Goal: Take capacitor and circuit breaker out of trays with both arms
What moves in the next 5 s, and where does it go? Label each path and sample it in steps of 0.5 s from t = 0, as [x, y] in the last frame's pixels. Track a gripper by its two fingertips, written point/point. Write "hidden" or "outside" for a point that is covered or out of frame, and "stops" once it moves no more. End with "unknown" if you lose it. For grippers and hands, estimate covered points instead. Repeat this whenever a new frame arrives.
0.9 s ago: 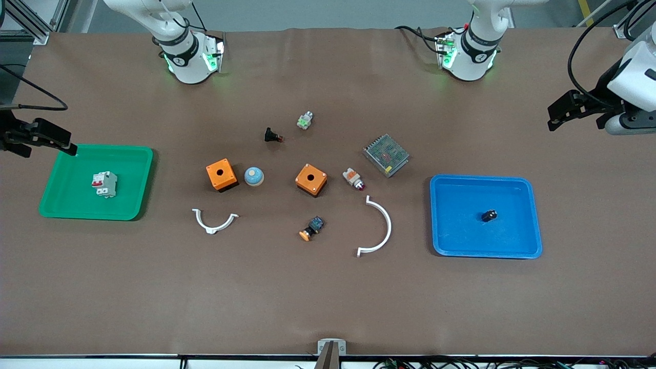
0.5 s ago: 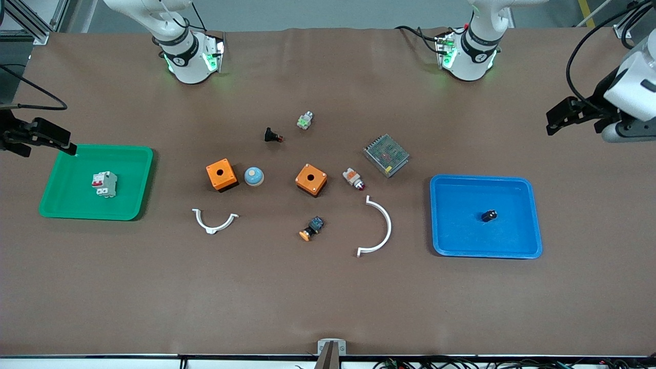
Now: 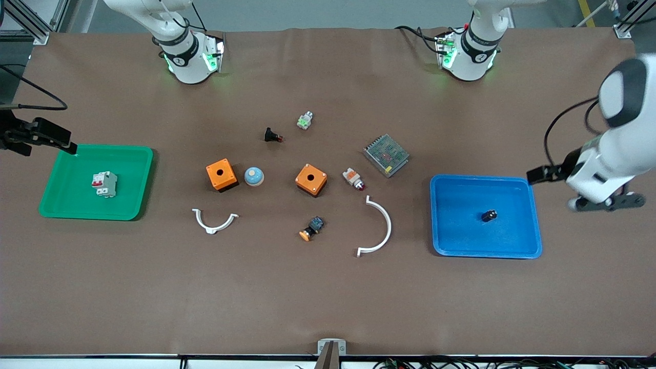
white circuit breaker with red switches: [105, 183] [105, 183] [105, 183] [105, 183] [105, 183] [105, 183] [104, 185] [102, 196] [123, 204] [215, 206] [254, 214]
small black capacitor: [489, 215] [489, 215] [489, 215] [487, 215] [447, 217] [408, 220] [372, 221] hidden hidden [365, 220] [365, 220]
robot's left gripper: [530, 182]/[566, 179] [493, 208]/[520, 205] [482, 215]/[503, 213] [481, 217]/[495, 215] [480, 219]/[490, 218] [421, 219]/[432, 217] [375, 224]/[384, 220] [360, 222]/[369, 218] [353, 228]/[374, 217] [384, 232]/[410, 217] [461, 220]/[496, 207]
robot's right gripper: [32, 152]/[74, 150] [39, 165]/[78, 167] [40, 188]/[75, 190] [60, 181]/[91, 180] [79, 189]/[105, 183] [87, 186]/[112, 179] [93, 182]/[108, 178] [90, 186]/[101, 182] [111, 205]/[124, 201] [216, 202]/[228, 201] [251, 205]/[263, 204]

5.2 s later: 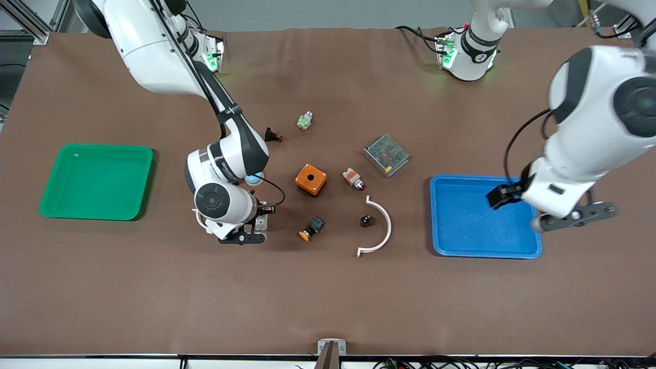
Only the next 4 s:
robot's left gripper: [495, 206]/[534, 197] [539, 175]/[583, 170] [557, 155]/[605, 152] [570, 135]/[616, 133] [569, 125]/[615, 124] [565, 126]/[610, 124] [562, 126]/[607, 125] [559, 126]/[604, 125] [556, 127]/[601, 126]
robot's right gripper: [253, 211]/[265, 211] [251, 214]/[271, 214] [226, 216]/[258, 216] [122, 207]/[160, 211] [17, 169]/[59, 168] [28, 157]/[69, 156] [29, 146]/[70, 146] [31, 140]/[72, 140] [24, 136]/[67, 136]

